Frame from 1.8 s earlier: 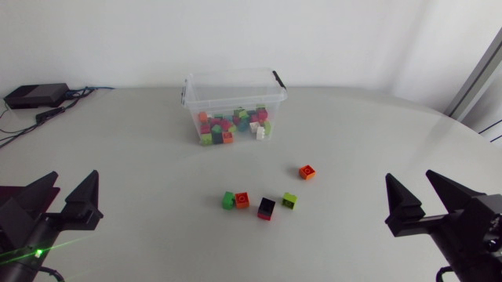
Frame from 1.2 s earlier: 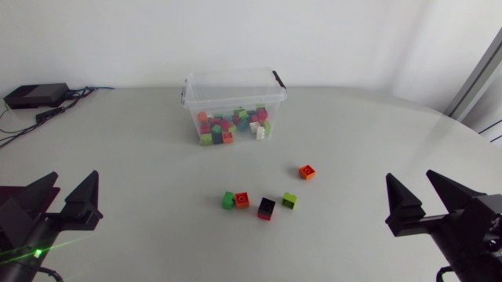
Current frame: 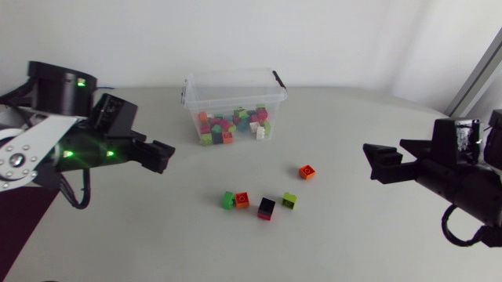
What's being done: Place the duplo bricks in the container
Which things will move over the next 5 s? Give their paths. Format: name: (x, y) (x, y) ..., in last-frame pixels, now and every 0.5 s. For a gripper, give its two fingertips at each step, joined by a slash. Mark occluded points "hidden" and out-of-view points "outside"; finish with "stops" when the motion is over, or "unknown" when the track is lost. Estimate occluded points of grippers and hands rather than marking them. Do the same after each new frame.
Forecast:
green duplo brick: (228, 201) (228, 201) (228, 201) (228, 201) (228, 202) (227, 202) (223, 191) (213, 161) (213, 124) (215, 91) (214, 73)
orange duplo brick: (307, 172) (307, 172) (307, 172) (307, 172) (307, 172) (307, 172) (307, 172) (307, 172) (308, 173) hidden (296, 141)
robot's left gripper: (148, 142)/(177, 156) (188, 164)/(201, 193) (216, 186)/(213, 219) (229, 186)/(221, 216) (229, 201)/(222, 219) (230, 203)/(226, 216) (224, 194)/(221, 204) (212, 163)/(211, 174) (214, 125)/(217, 136) (214, 86)/(220, 95) (214, 77)/(221, 84)
robot's right gripper: (359, 150)/(397, 146) (339, 160)/(374, 154) (324, 181)/(353, 165) (314, 186)/(339, 169) (308, 182)/(332, 166) (306, 180)/(329, 164) (303, 178)/(325, 164) (299, 173)/(318, 161) (302, 180)/(313, 172) (304, 174)/(312, 169) (292, 149)/(301, 144)

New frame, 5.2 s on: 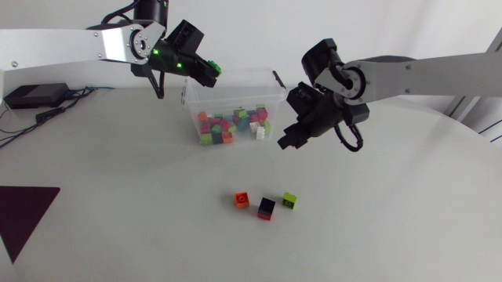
green duplo brick: (213, 69) (226, 122) (227, 121) (227, 121) (227, 121) (227, 121) (227, 121) (227, 121) hidden hidden hidden
orange duplo brick: (296, 141) (292, 128) (279, 84) (265, 73) hidden hidden (258, 118) stops
robot's left gripper: (211, 71)/(220, 78) (207, 69)/(227, 82) (196, 68)/(219, 88) (194, 107)/(210, 135) (199, 131)/(212, 162) (199, 132)/(211, 163) (200, 132)/(211, 164) (225, 160)/(229, 195) (232, 184)/(233, 215) (239, 183)/(241, 211) (240, 194)/(242, 217)
robot's right gripper: (289, 146)/(298, 141) (286, 134)/(295, 128) (273, 90)/(284, 85) (260, 78)/(270, 74) (247, 71)/(257, 67) (237, 69)/(251, 63) (242, 82)/(269, 71) (285, 107)/(313, 93) (304, 156)/(329, 137) (311, 172)/(335, 153) (307, 178)/(329, 157)

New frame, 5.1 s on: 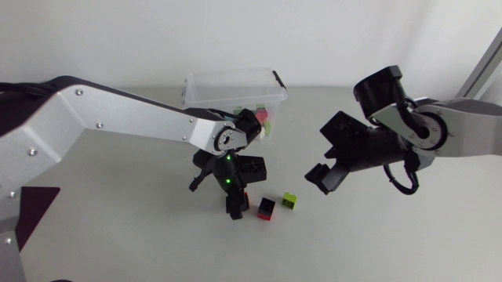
orange duplo brick: (242, 200) (239, 204) (232, 176) (229, 149) (226, 118) (220, 96) (214, 81) (215, 77) (217, 120) stops
lime green duplo brick: (289, 201) (289, 201) (289, 201) (288, 200) (285, 183) (277, 150) (269, 118) (265, 110) hidden (253, 84) (250, 80)
robot's left gripper: (241, 196)/(243, 215) (235, 204)/(237, 215) (231, 179)/(233, 189) (226, 153)/(229, 163) (223, 121)/(229, 129) (218, 91)/(226, 97) (213, 87)/(220, 92) (208, 69)/(223, 77) (196, 67)/(220, 80) (188, 92)/(211, 111) (188, 105)/(210, 125)
robot's right gripper: (304, 183)/(325, 160) (293, 202)/(306, 181) (286, 207)/(295, 191) (286, 212)/(291, 203) (288, 196)/(292, 190) (277, 158)/(281, 153) (268, 127)/(273, 123) (263, 115)/(269, 110) (256, 100)/(262, 97) (250, 88)/(256, 85) (245, 85)/(251, 82)

